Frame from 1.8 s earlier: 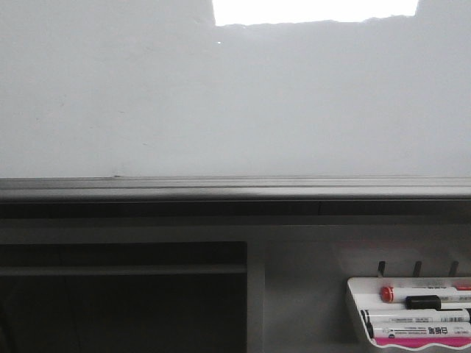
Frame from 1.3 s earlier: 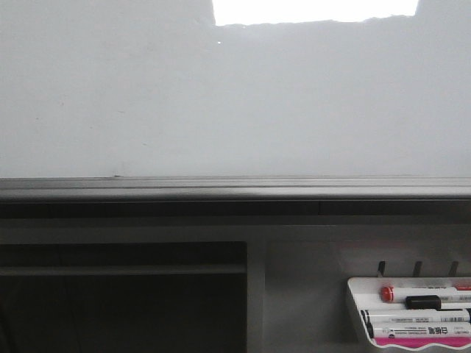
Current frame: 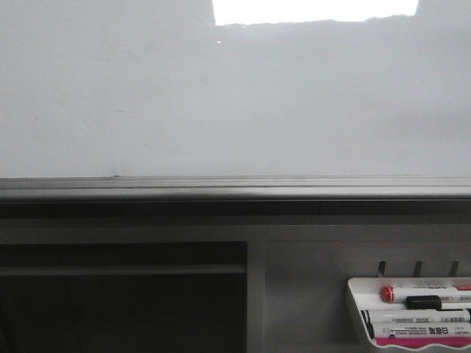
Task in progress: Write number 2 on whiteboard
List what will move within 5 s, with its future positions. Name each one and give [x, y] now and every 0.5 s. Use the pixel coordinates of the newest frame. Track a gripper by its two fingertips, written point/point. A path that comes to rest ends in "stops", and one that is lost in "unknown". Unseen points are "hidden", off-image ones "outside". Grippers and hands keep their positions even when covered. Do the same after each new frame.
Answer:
black whiteboard marker with taped red piece: hidden hidden hidden hidden hidden hidden hidden [49, 25] [101, 18] [121, 13] [142, 7]
left gripper: outside outside outside outside outside outside outside [35, 64]/[28, 45] [84, 69]/[71, 43] [106, 62]/[93, 37] [129, 55]/[114, 31]

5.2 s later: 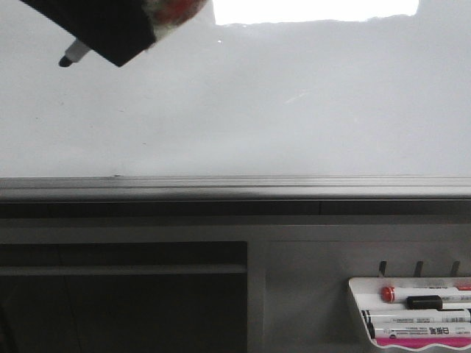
black whiteboard marker with taped red piece: [151, 4] [150, 4] [149, 6] [158, 6] [242, 2] [240, 4] [212, 9] [225, 14] [218, 48] [210, 83] [259, 76]
left gripper: [138, 51]/[124, 28] [138, 52]/[123, 28] [136, 54]/[121, 30] [110, 39]/[96, 41] outside outside outside outside outside outside outside
right gripper: outside outside outside outside outside outside [227, 9]/[247, 15] [236, 15]/[254, 18] [229, 49]/[249, 53] [222, 83]/[243, 88] [272, 73]/[292, 78]

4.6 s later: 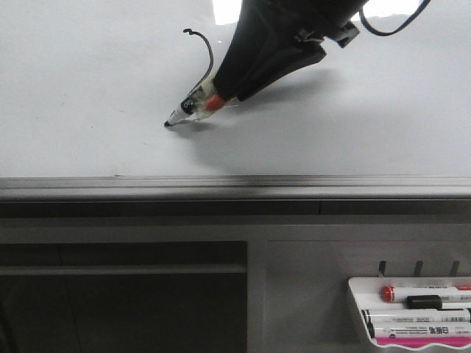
black whiteboard marker with taped red piece: [208, 91] [274, 72] [298, 3] [157, 4] [141, 3] [119, 2] [67, 3] [23, 8] [2, 12] stops
left gripper: outside outside outside [102, 10]/[92, 1] [148, 21]/[133, 4] [138, 15]/[123, 3] [76, 18]/[66, 4] outside outside outside outside
right gripper: [220, 91]/[241, 96] [287, 67]/[307, 73] outside outside outside outside outside outside outside outside outside

